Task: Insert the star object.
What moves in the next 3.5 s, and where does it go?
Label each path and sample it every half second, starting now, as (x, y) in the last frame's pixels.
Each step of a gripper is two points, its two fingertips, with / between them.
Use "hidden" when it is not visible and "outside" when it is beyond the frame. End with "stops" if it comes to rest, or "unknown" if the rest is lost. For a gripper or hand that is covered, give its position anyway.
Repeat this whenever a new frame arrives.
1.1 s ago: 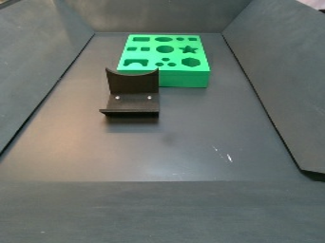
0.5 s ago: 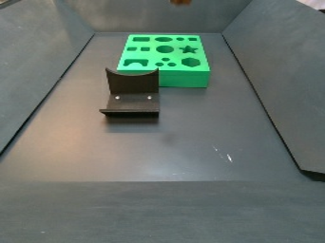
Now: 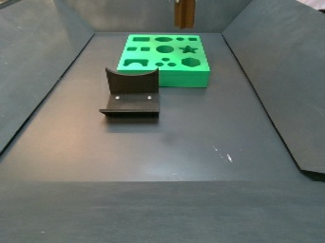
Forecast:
brown star-shaped peg: (185, 7) (185, 24) (192, 31) (193, 31) (189, 31) (188, 33) (187, 39) (186, 44)
robot gripper: (177, 3)/(196, 1) (178, 22)/(196, 21) (184, 29)/(202, 27) (185, 29)/(203, 27) (181, 29)/(198, 28) (180, 31)/(198, 30) (179, 37)/(196, 36) (178, 42)/(194, 42)

